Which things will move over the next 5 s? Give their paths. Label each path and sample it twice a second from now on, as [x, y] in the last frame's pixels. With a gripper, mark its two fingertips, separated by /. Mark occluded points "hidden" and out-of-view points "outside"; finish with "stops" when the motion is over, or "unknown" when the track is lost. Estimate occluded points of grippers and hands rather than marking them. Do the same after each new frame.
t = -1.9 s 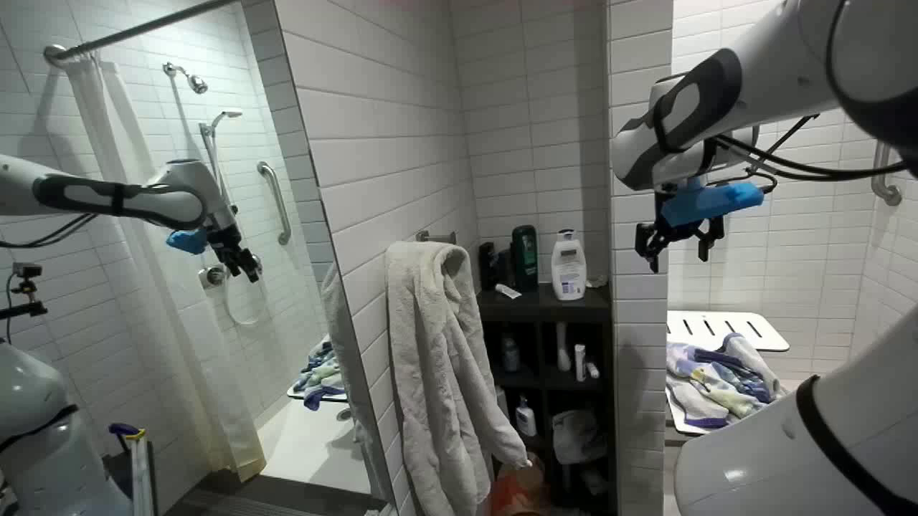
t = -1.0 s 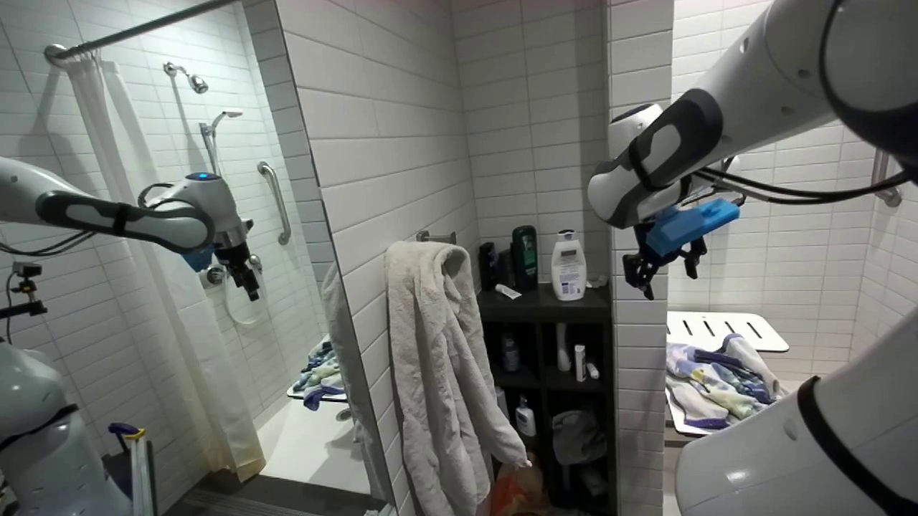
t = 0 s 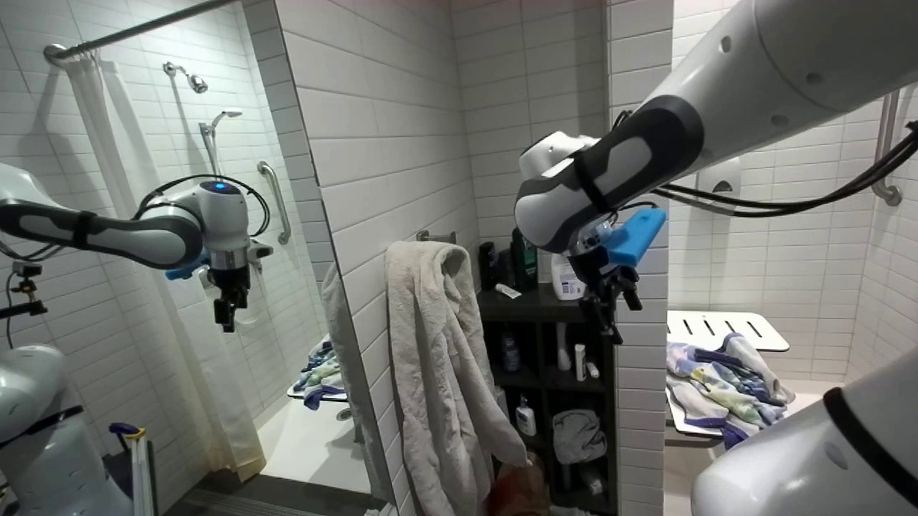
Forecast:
gripper: [636, 310]/[618, 342] [631, 314]/[618, 345] [575, 335]/[575, 365] [536, 329]/[547, 358] [506, 292]/[524, 320] [494, 255]/[524, 281] [493, 258]/[525, 283] [476, 262]/[512, 286] [435, 265]/[481, 281] [403, 226]/[450, 243] [404, 227]/[449, 246]

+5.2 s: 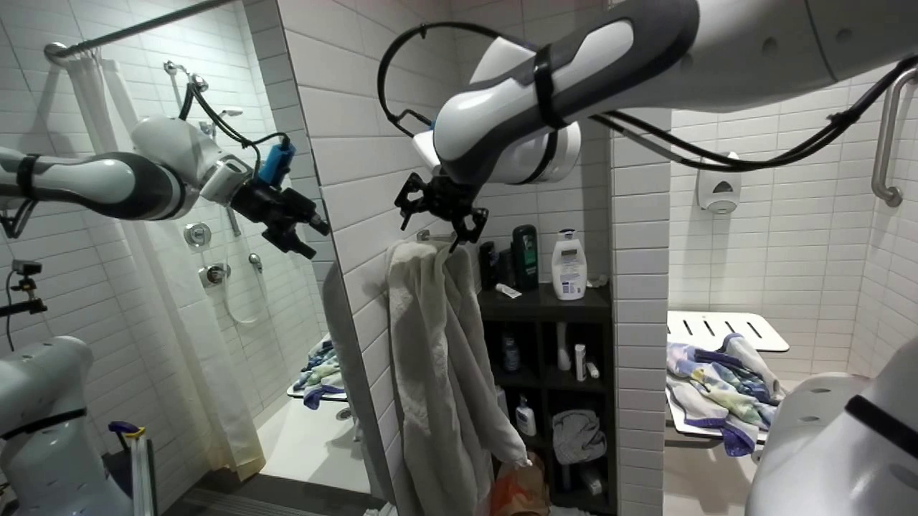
gripper: [405, 229]/[449, 250] [406, 236]/[448, 256] [414, 238]/[456, 256] [416, 251]/[457, 268] [421, 259]/[443, 268] [427, 261]/[431, 263] [427, 260]/[431, 262] [423, 261]/[438, 267] [411, 256]/[450, 270] stops

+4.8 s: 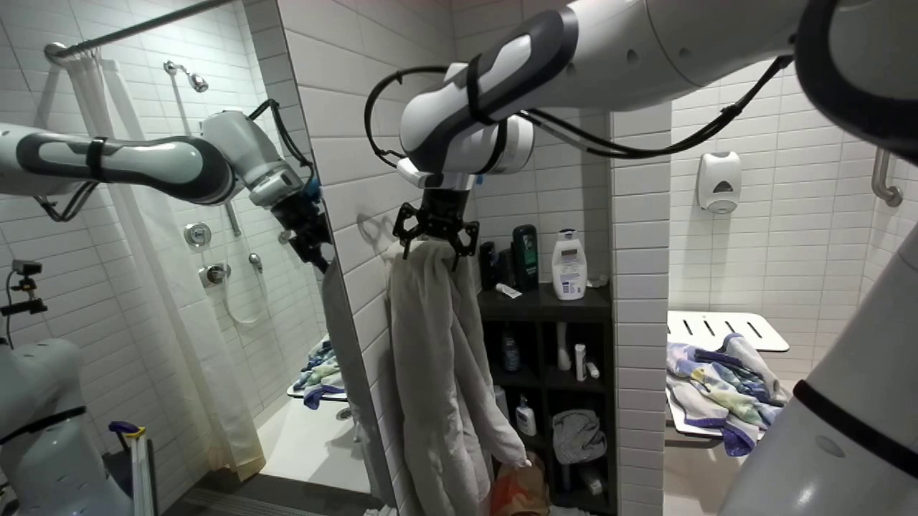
white towel: [445, 381] [445, 381] [445, 381] [445, 382] [444, 385] [442, 387] [447, 388] [448, 388] [474, 384] [507, 379] [539, 374]
gripper: [407, 259]/[451, 270] [406, 258]/[450, 270] [415, 262]/[458, 270] [415, 269]/[453, 276] [416, 273]/[428, 276] [419, 265]/[422, 266] [428, 264]/[431, 265] [430, 265]/[433, 266] [433, 254]/[437, 254] [469, 233]/[474, 233] [492, 194]/[498, 195]

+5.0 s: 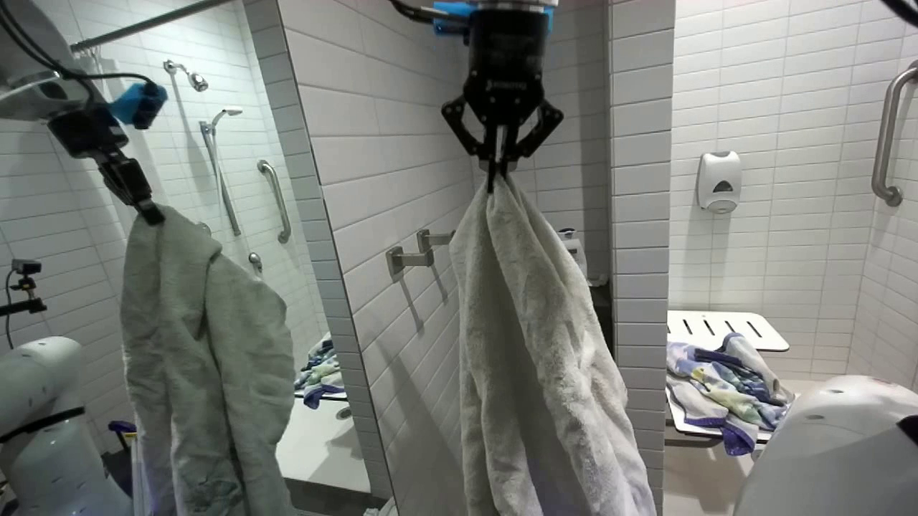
white towel: [539, 374] [522, 376] [505, 377] [424, 369] [340, 348] [264, 311] [243, 315] [208, 333] [125, 352] [112, 373] [100, 358]
gripper: [492, 194]/[498, 195] [491, 195]/[497, 195] [464, 204]/[471, 203] [389, 195]/[396, 193] [301, 150]/[310, 147] [206, 57]/[218, 54] [212, 96]/[223, 92] [122, 102]/[135, 98] outside outside outside

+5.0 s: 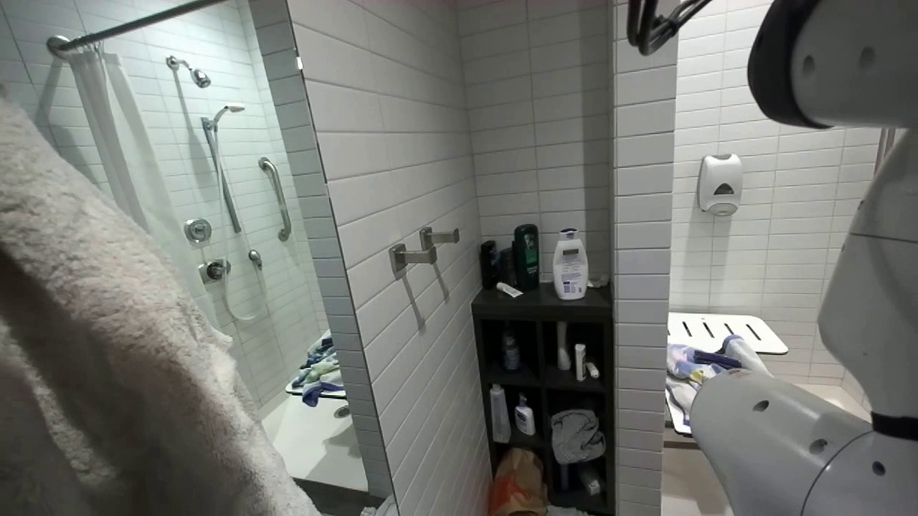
white towel: [100, 358] [139, 326] [150, 328] [147, 348] [143, 367] [118, 373] [153, 367] [164, 372] [187, 358] [228, 340] [285, 326]
gripper: outside [29, 60]/[41, 57] [132, 56]/[141, 54] [134, 77]/[142, 74] [11, 161]/[23, 155] [13, 185]/[24, 179] [99, 184]/[107, 179] [115, 198]/[124, 194] [128, 163]/[137, 160] [164, 117]/[171, 115] [211, 77]/[217, 75]

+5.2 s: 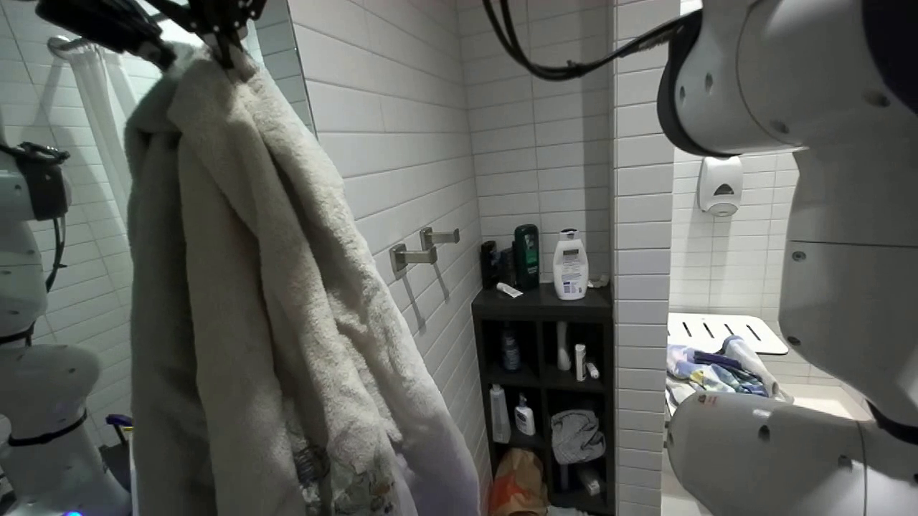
white towel: [308, 321] [342, 319] [344, 324] [338, 324] [327, 318] [318, 308] [320, 312] [333, 327] [349, 342] [366, 338] [382, 318]
gripper: [231, 69]/[237, 67] [271, 65]/[277, 63] [267, 75]/[272, 74] [242, 82]/[248, 81] [220, 79]/[227, 78] [216, 76]/[223, 75] [231, 78]/[237, 77] [255, 93]/[261, 93] [283, 127]/[289, 127] [305, 131]/[310, 130] [365, 76]/[371, 75]

